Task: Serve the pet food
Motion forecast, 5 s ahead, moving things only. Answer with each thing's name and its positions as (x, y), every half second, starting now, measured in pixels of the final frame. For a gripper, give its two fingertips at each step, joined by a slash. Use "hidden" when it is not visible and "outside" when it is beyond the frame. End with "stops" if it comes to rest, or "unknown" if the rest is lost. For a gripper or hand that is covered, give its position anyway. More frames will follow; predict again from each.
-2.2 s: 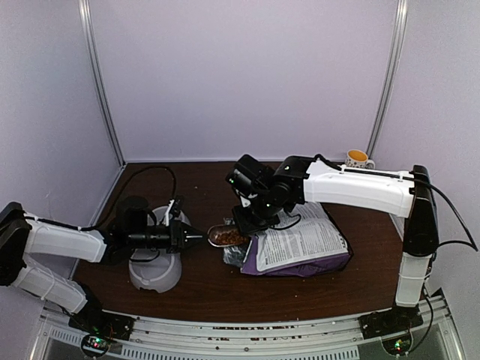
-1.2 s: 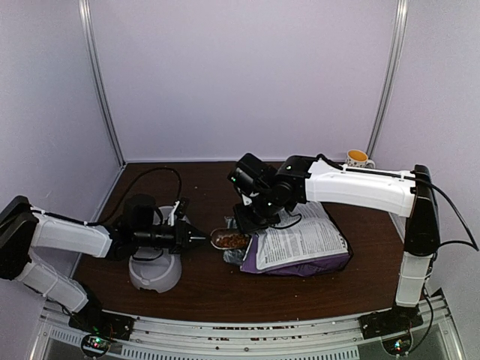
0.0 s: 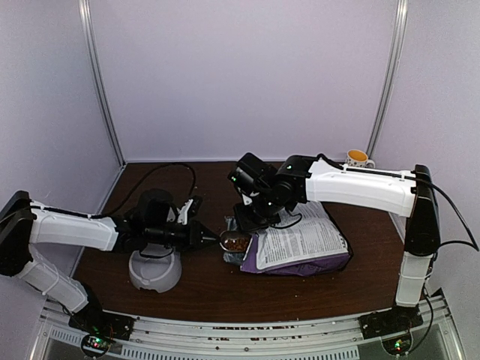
metal scoop: (235, 241) (231, 237) (222, 228) (213, 221) (195, 214) (177, 208) (162, 207) (149, 209) (147, 213) (146, 218) (143, 217)
robot's left gripper: (218, 241)/(220, 240) (213, 238)/(214, 237) (201, 229)/(202, 228) (192, 225)/(193, 223) (179, 220)/(179, 219) (158, 213)/(158, 211) (140, 212)/(140, 210) (131, 216)/(132, 214) (130, 220)/(130, 217) (130, 225)/(131, 222) (126, 223)/(127, 221)

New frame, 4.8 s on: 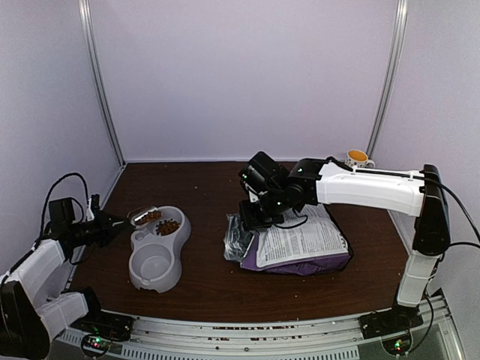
metal scoop: (143, 217) (142, 218) (143, 220) (143, 220) (143, 220) (146, 220) (154, 219) (184, 226) (227, 241) (245, 243) hidden
robot's left gripper: (127, 223)/(128, 220) (126, 223)/(128, 221) (128, 223)/(130, 222) (129, 221)/(131, 220) (129, 219)/(132, 218) (130, 222)/(133, 222) (134, 220)/(136, 219) (162, 224)/(164, 224) (206, 237)/(208, 238) (231, 241)/(233, 242) (246, 245)/(248, 245)

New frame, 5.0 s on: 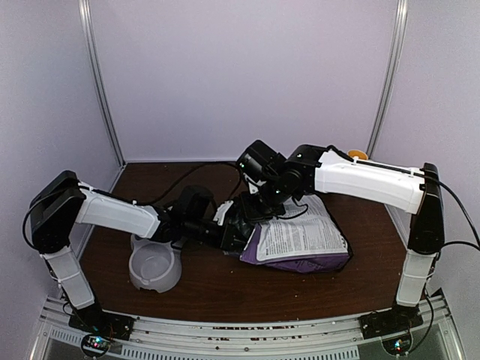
metal scoop: hidden hidden hidden hidden (253, 237) (252, 236) (251, 236) (248, 236) (243, 235) (236, 231) (228, 228)
robot's left gripper: (247, 245)/(249, 245) (252, 242)/(254, 242) (254, 242)/(255, 242) (253, 242)/(254, 241) (249, 240)/(251, 239) (244, 239)/(245, 238) (239, 237)/(241, 236) (234, 237)/(236, 236) (229, 235)/(230, 235) (217, 232)/(218, 231) (206, 228)/(207, 227)

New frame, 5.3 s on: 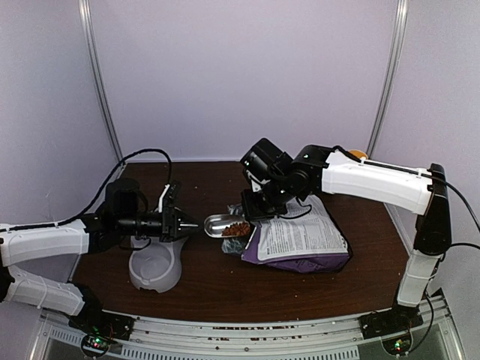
metal scoop: (224, 227) (204, 221) (183, 215) (163, 210) (149, 211) (146, 217) (145, 220) (145, 223) (145, 223) (145, 222) (161, 223)
robot's left gripper: (202, 227)/(203, 226) (190, 222)/(191, 221) (165, 216)/(166, 214) (143, 214)/(144, 212) (132, 217)/(133, 215) (130, 223)/(131, 221) (129, 226)/(131, 224) (130, 226)/(132, 225) (131, 226)/(133, 225) (131, 223)/(134, 223) (146, 224)/(149, 224)

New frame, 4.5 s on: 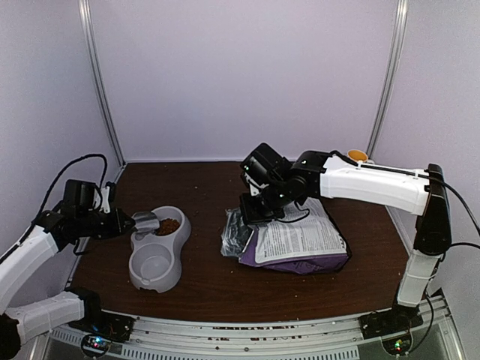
metal scoop: (145, 221) (162, 223) (203, 236) hidden hidden hidden hidden hidden hidden hidden (239, 238)
purple and white pet food bag: (290, 237) (290, 237) (282, 236) (274, 236) (271, 236) (274, 237) (275, 237) stops
robot's left gripper: (131, 223)/(134, 223) (146, 224)/(149, 224) (184, 236)/(186, 236) (214, 239)/(216, 240) (228, 241)/(230, 241) (240, 241)/(242, 241) (247, 240)/(248, 240) (249, 240)/(250, 239) (246, 244)/(247, 243) (238, 248)/(240, 247) (226, 244)/(227, 244)
robot's right gripper: (245, 219)/(246, 219) (245, 220)/(245, 219) (238, 219)/(238, 219) (230, 214)/(230, 214) (227, 216)/(227, 216) (230, 216)/(231, 216) (232, 217)/(232, 217) (231, 218)/(231, 218) (231, 220)/(231, 220) (232, 219)/(232, 219) (236, 215)/(236, 215)

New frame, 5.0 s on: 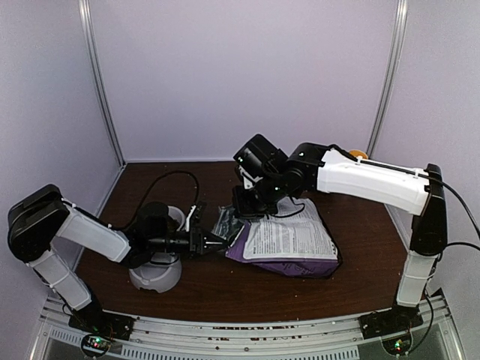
metal scoop: (239, 238) (231, 235) (223, 238) (215, 237) (209, 233) (207, 229) (205, 226) (196, 223) (182, 222) (172, 226) (165, 227)
purple and white pet food bag: (279, 238) (281, 238) (286, 240) (290, 241) (293, 241) (293, 241) (293, 241) (293, 241) (294, 242) (295, 242) (298, 241)
robot's left gripper: (226, 244)/(227, 243) (213, 237)/(214, 236) (203, 238)/(204, 238) (194, 239)/(195, 238) (187, 238)/(187, 237) (184, 229)/(184, 228) (182, 231)/(182, 229) (173, 229)/(172, 227) (159, 229)/(158, 227) (150, 235)/(149, 233) (145, 235)/(145, 233)
robot's right gripper: (236, 215)/(236, 215) (238, 215)/(238, 215) (242, 219)/(242, 219) (248, 222)/(248, 222) (250, 221)/(250, 221) (250, 221)/(250, 221) (250, 221)/(250, 221) (250, 221)/(250, 221) (250, 221)/(250, 221) (252, 222)/(252, 222) (256, 221)/(256, 221)

